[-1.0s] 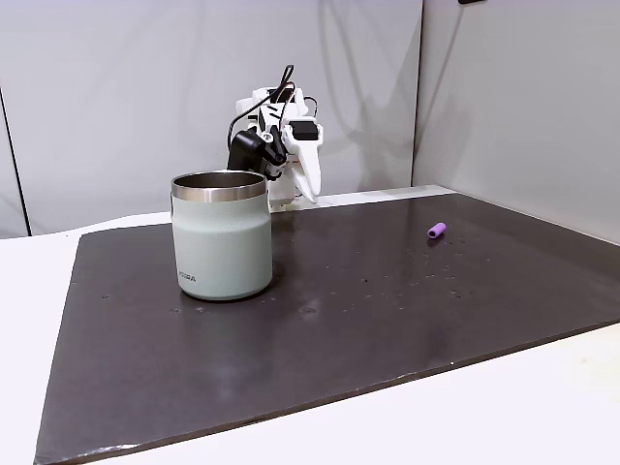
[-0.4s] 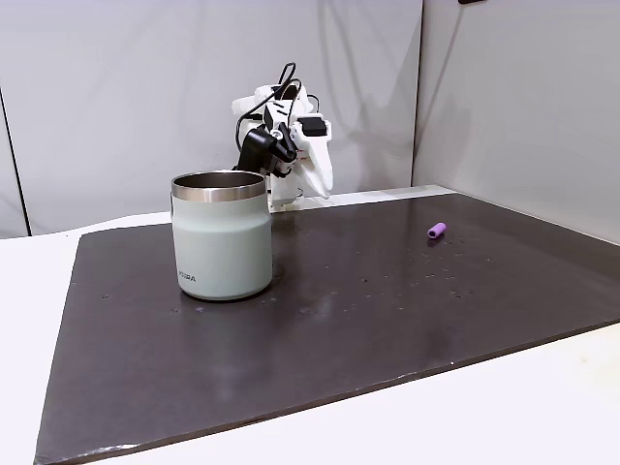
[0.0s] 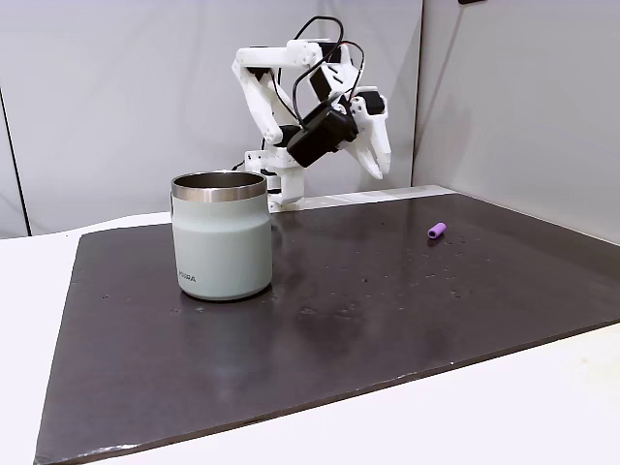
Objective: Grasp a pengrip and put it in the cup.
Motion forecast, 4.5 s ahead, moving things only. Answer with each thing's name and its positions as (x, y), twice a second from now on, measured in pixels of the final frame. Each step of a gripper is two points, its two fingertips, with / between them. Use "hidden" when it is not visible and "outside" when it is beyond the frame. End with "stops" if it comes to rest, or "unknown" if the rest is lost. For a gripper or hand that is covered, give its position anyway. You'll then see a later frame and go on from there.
purple pen grip: (437, 231) (437, 231) (437, 231) (437, 220) (438, 210) (403, 180) (316, 120) (250, 99) (228, 132) (224, 147)
white robot gripper: (379, 178)/(387, 174) (411, 193)/(432, 192) (425, 210)/(454, 212) (428, 209)/(451, 211) (431, 209)/(448, 210) (399, 183)/(409, 184) (314, 121)/(315, 120) (249, 99)/(245, 99) (228, 128)/(223, 129) (225, 137)/(218, 136)

